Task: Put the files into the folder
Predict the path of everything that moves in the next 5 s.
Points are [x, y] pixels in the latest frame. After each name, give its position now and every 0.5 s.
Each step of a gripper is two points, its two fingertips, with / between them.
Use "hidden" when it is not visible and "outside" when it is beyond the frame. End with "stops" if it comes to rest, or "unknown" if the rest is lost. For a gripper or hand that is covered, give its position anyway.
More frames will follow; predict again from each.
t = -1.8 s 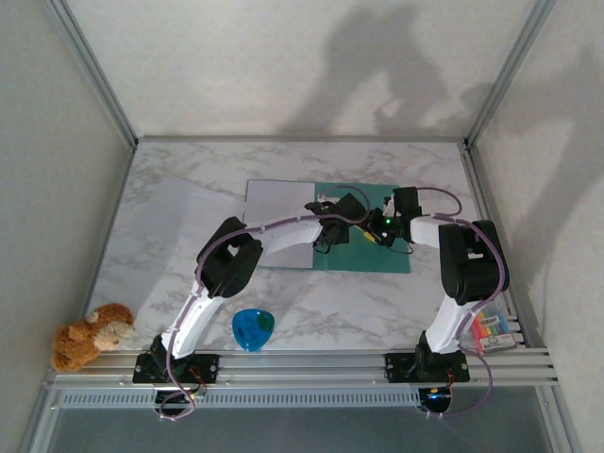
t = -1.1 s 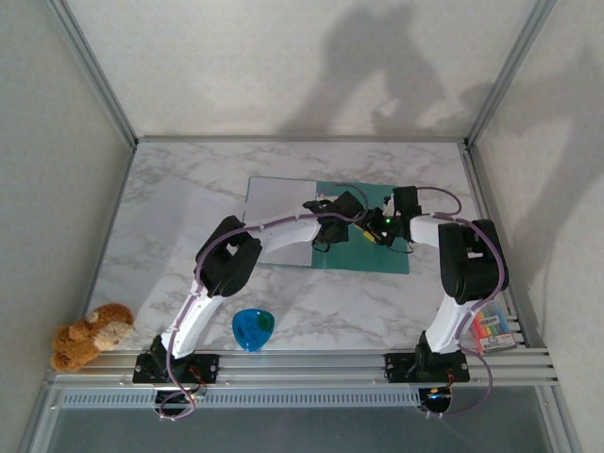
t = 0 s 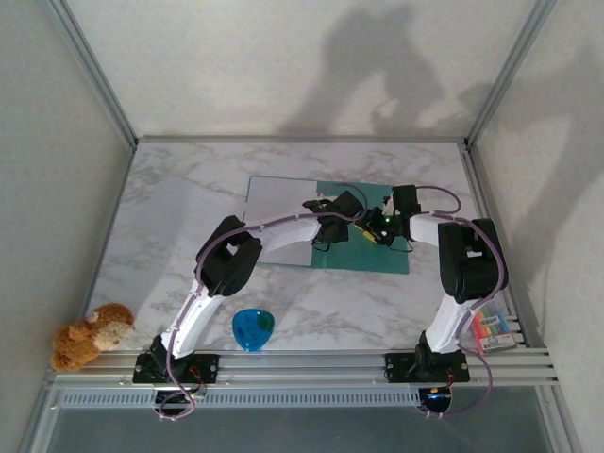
robot's left gripper: [331, 235]/[334, 235] [334, 231]/[337, 231] [330, 226]/[337, 225] [325, 214]/[336, 213] [285, 205]/[300, 201] [215, 230]/[233, 221] [217, 245]/[234, 234] [192, 268]/[211, 255] [158, 257]/[177, 230] [154, 259]/[171, 234] [158, 260]/[176, 236]
robot's right gripper: [355, 225]/[363, 233] [355, 225]/[364, 233] [354, 226]/[362, 233] [353, 226]/[362, 233] [362, 227]/[371, 235] [361, 224]/[372, 234] [351, 195]/[363, 205] [287, 188]/[299, 194] [229, 199]/[241, 199] [219, 223]/[231, 222] [218, 223]/[230, 222]

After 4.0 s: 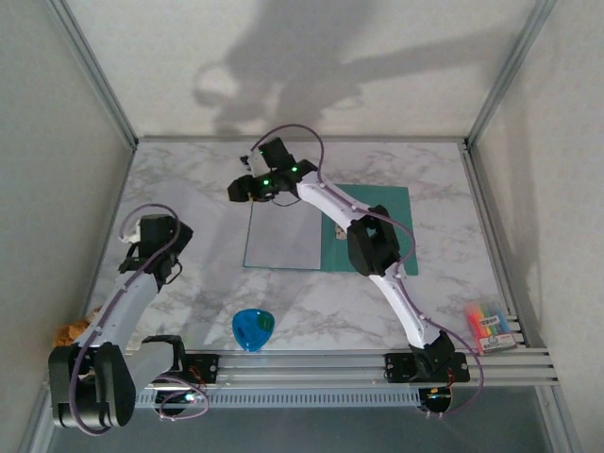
robot's right gripper: [229, 198]/[241, 198] [219, 223]/[231, 222] [218, 223]/[230, 222] [219, 232]/[230, 231] [217, 248]/[228, 248] [215, 230]/[228, 228] [220, 235]/[232, 233] [218, 236]/[230, 234] [216, 237]/[228, 236] [216, 237]/[228, 237] [209, 246]/[221, 246]

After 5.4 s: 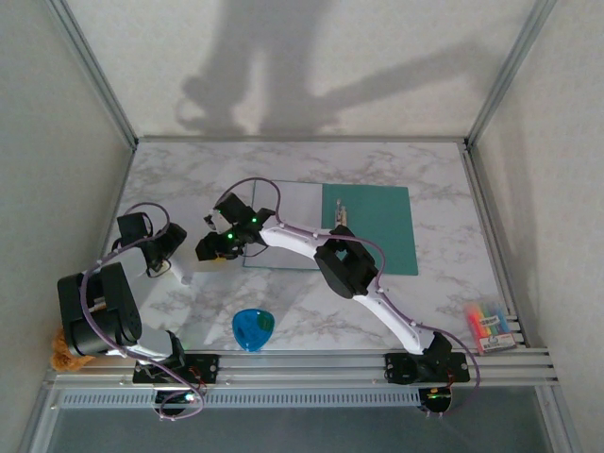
white paper sheet: [182, 239] [185, 236] [190, 235] [193, 232] [196, 224] [213, 199] [256, 172] [288, 163] [296, 177] [300, 180] [301, 181]
robot's left gripper: [165, 255]/[180, 235] [169, 255]/[180, 240] [172, 251]/[180, 241] [179, 247]/[184, 238] [185, 233]/[189, 225] [214, 209]/[217, 203] [254, 173]/[256, 168] [273, 169]/[275, 164] [274, 186]/[277, 182] stops
robot's right gripper: [199, 260]/[211, 260] [201, 259]/[213, 259] [217, 239]/[229, 242] [228, 208]/[239, 213] [260, 184]/[267, 196] [290, 175]/[290, 194] [308, 175]/[303, 197] [318, 165]/[309, 185] [319, 175]/[314, 186] [318, 187]/[316, 194] [316, 183]/[315, 190]

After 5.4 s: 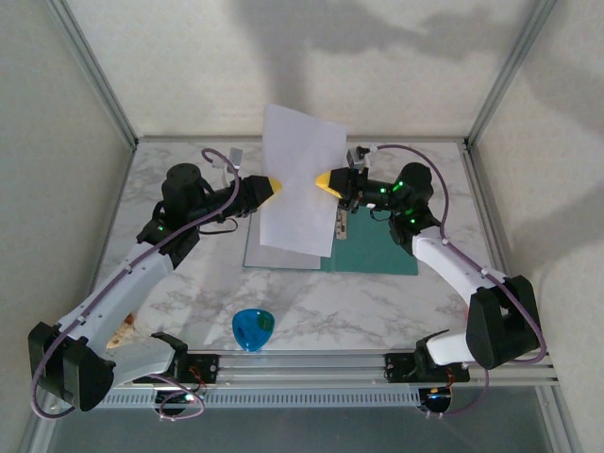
green folder with metal clip: [331, 226] [331, 226] [331, 226] [331, 226] [324, 229] [312, 232] [302, 236] stops
white paper sheet: [301, 180] [319, 184] [337, 188] [373, 191] [368, 190] [333, 187] [305, 204] [335, 231] [341, 237] stops
robot's left gripper: [277, 189]/[280, 186] [276, 191]/[281, 184] [264, 196]/[283, 182] [272, 218]/[291, 205] [277, 242]/[294, 229] [252, 242]/[267, 227] [241, 247]/[256, 232] stops
robot's right gripper: [316, 182]/[315, 187] [314, 187]/[314, 187] [344, 188]/[344, 188] [389, 192]/[389, 192] [377, 193]/[377, 193] [329, 181]/[329, 181] [328, 204]/[328, 204] [355, 229]/[355, 229] [360, 238]/[360, 238] stops

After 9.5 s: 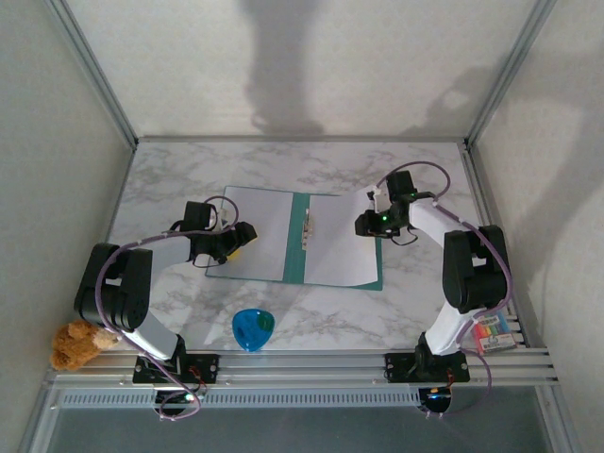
robot's left gripper: [239, 251]/[255, 237] [239, 251]/[255, 237] [239, 251]/[255, 237] [239, 251]/[255, 237] [239, 251]/[255, 237] [239, 251]/[255, 237] [238, 246]/[258, 231] [226, 242]/[250, 227] [227, 258]/[250, 244] [233, 260]/[255, 246] [243, 218]/[266, 207]
robot's right gripper: [358, 232]/[367, 233] [356, 231]/[370, 233] [356, 235]/[370, 238] [356, 235]/[371, 238] [358, 235]/[377, 239] [366, 222]/[387, 229] [360, 219]/[379, 228] [358, 216]/[377, 224] [357, 215]/[375, 224] [357, 216]/[375, 225] [349, 222]/[367, 230]

